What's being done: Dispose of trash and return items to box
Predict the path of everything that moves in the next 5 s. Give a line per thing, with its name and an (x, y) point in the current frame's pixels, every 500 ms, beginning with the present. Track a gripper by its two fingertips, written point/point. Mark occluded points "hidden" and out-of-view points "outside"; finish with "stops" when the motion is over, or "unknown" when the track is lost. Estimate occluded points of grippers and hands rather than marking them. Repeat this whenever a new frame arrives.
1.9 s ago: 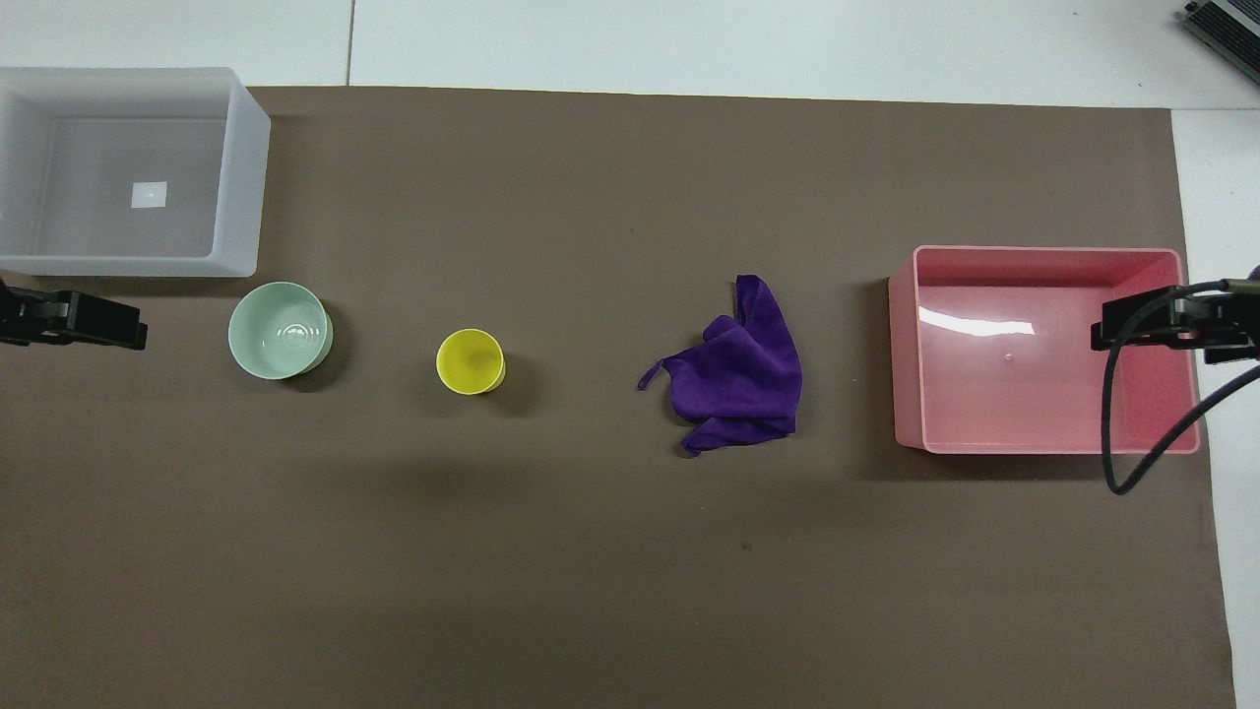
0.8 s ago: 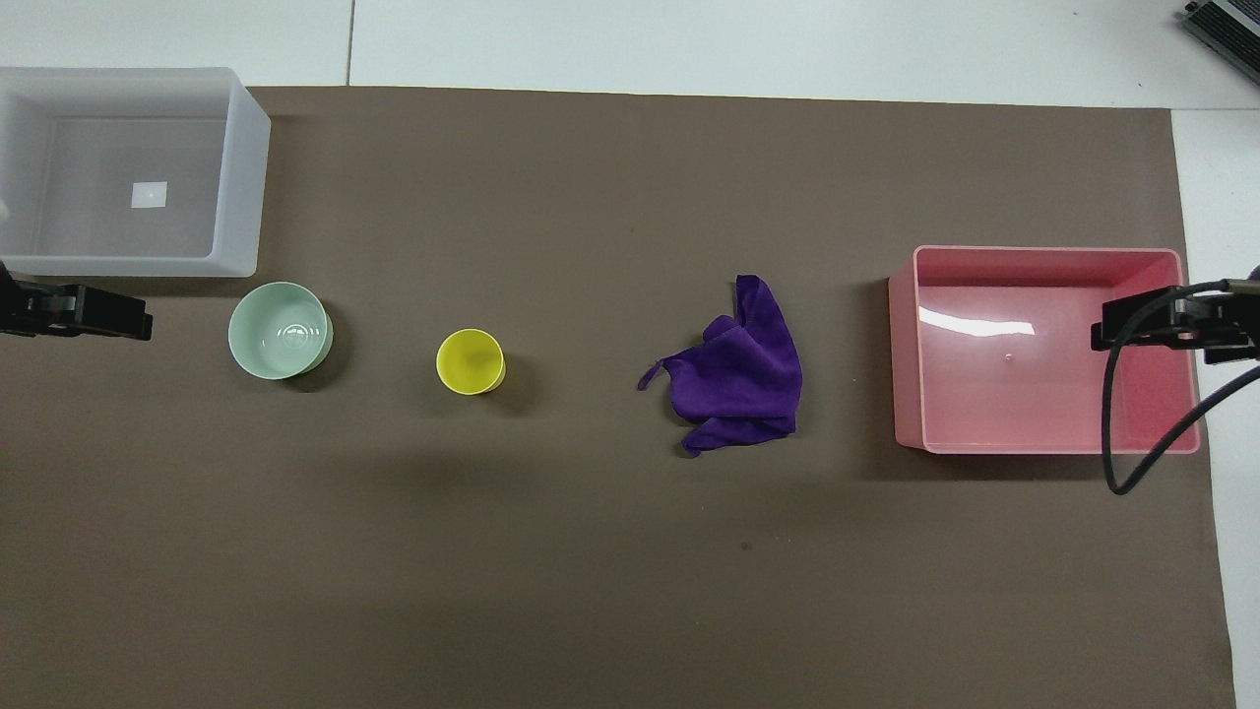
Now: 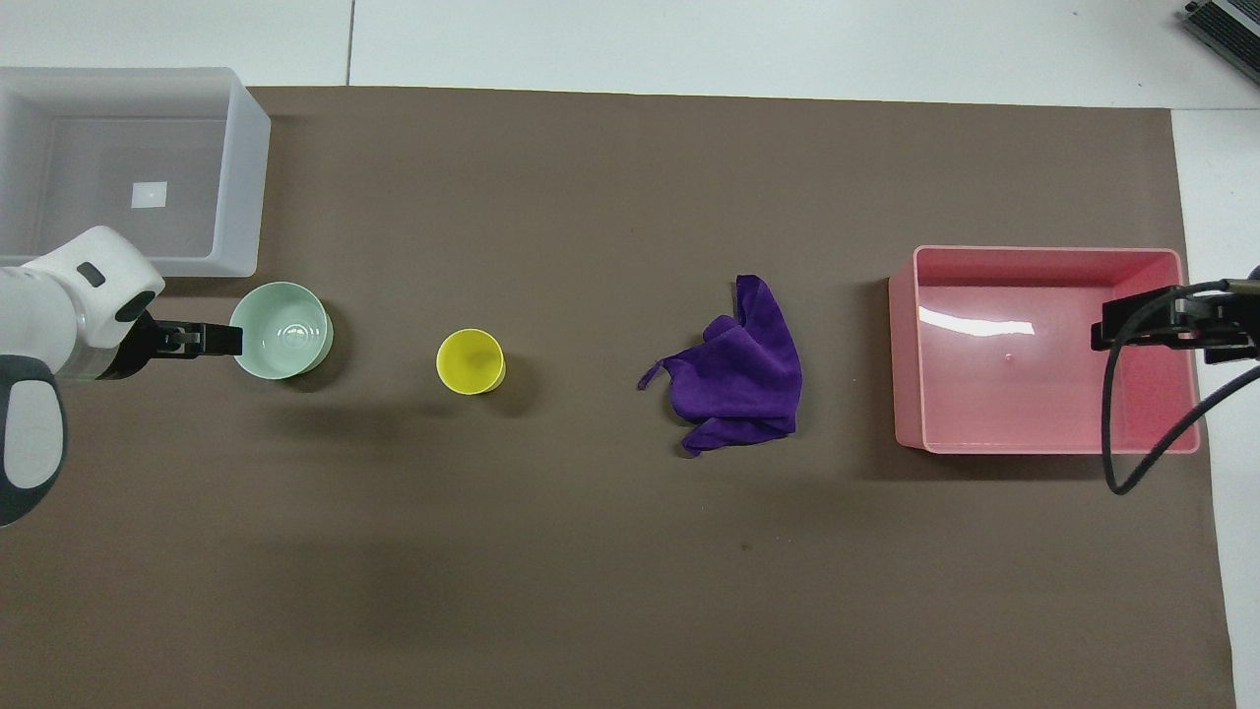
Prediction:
pale green bowl: (280, 331) (280, 331) (280, 331) (255, 320) (215, 282) (142, 178) (105, 117) (123, 143) (146, 172) stops
robot's left gripper: (233, 341)/(150, 342) (257, 320)/(183, 325) (272, 338)/(232, 344) (239, 348)/(237, 349) (168, 288)/(165, 289) (87, 184)/(84, 185) (65, 123)/(63, 124) (83, 158)/(80, 159) (115, 176)/(87, 187) (120, 167)/(66, 184) (266, 250)/(182, 261)
robot's right gripper: (1208, 350)/(1101, 338) (1207, 350)/(1101, 338) (1208, 350)/(1101, 338) (1208, 350)/(1101, 338) (1208, 350)/(1101, 338) (1208, 350)/(1101, 338) (1208, 350)/(1101, 338) (1208, 350)/(1101, 338) (1173, 336)/(1069, 327) (957, 319)/(869, 314) (833, 345)/(760, 346)

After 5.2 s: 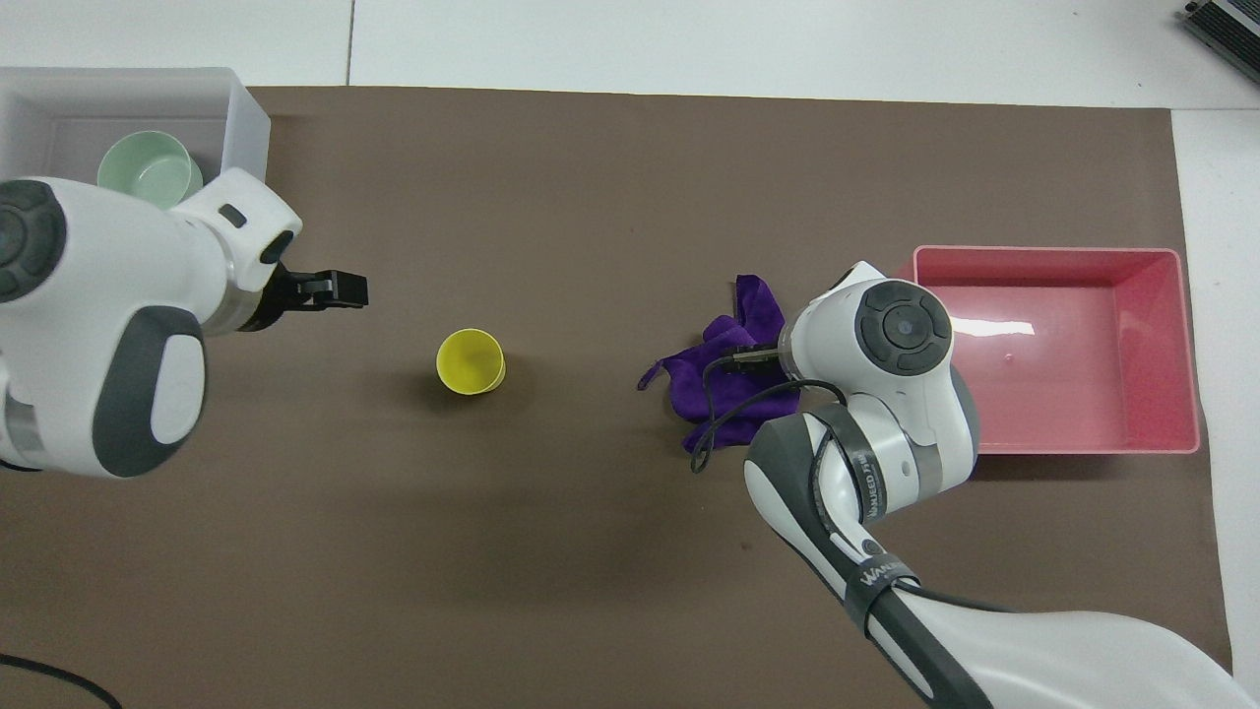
yellow cup: (470, 362) (470, 362) (471, 362) (433, 334) (278, 253) (115, 171) (92, 153) (120, 167) (132, 181) stops
purple cloth: (736, 372) (736, 371) (742, 368) (772, 355) (863, 319) (974, 283) (1085, 302) (1018, 360) (1006, 372) stops
robot's left gripper: (351, 295)/(271, 302) (448, 345)/(375, 347) (476, 365)/(437, 364) (425, 341)/(423, 341) (246, 241)/(243, 241) (83, 177)/(81, 177) (65, 160)/(62, 161) (95, 176)/(93, 177) (120, 167)/(73, 182) (140, 172)/(57, 179) (194, 271)/(101, 264)
robot's right gripper: (810, 359)/(742, 362) (787, 370)/(737, 374) (766, 374)/(762, 374) (792, 355)/(788, 355) (858, 327)/(853, 326) (1025, 278)/(1020, 277) (1134, 302)/(1129, 302) (1056, 355)/(1052, 356) (1044, 367)/(1040, 367) (1054, 368)/(1022, 372) (1066, 339)/(989, 332)

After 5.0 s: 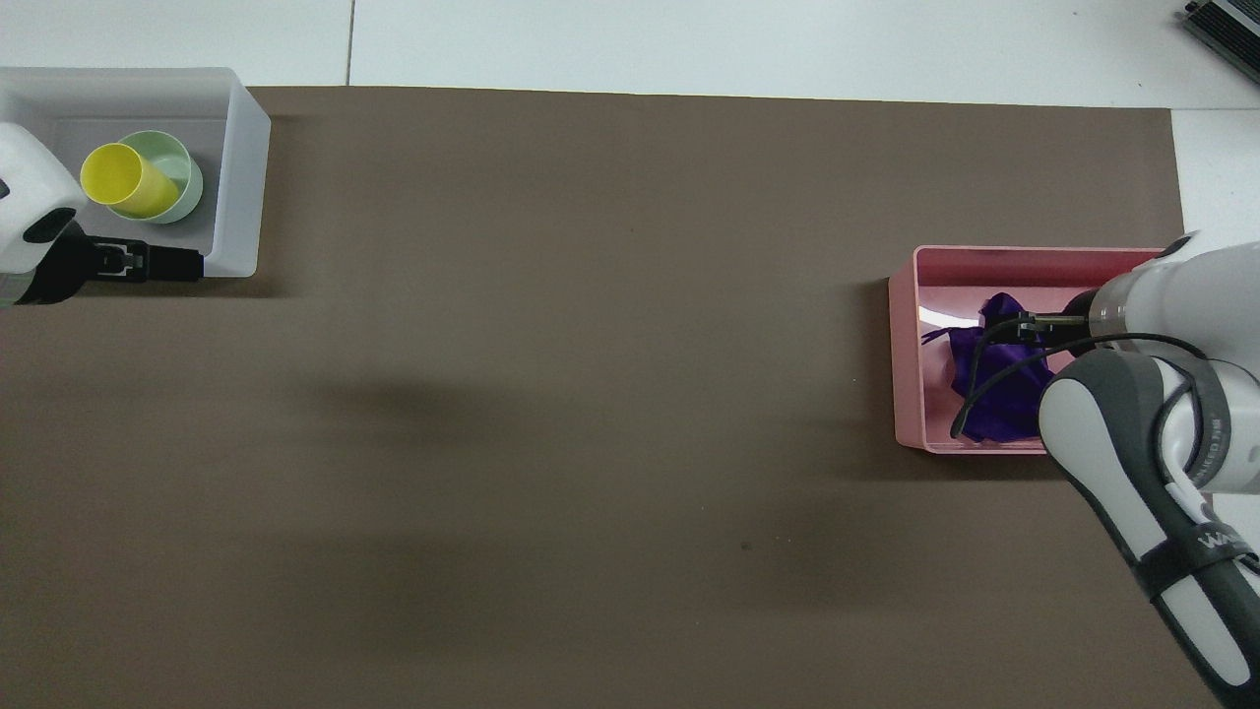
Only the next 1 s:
robot's left gripper: (191, 260)/(99, 254) (161, 316)/(62, 307) (137, 341)/(34, 331)
robot's right gripper: (1069, 341)/(993, 336) (1094, 328)/(1006, 316) (1193, 328)/(1087, 312)

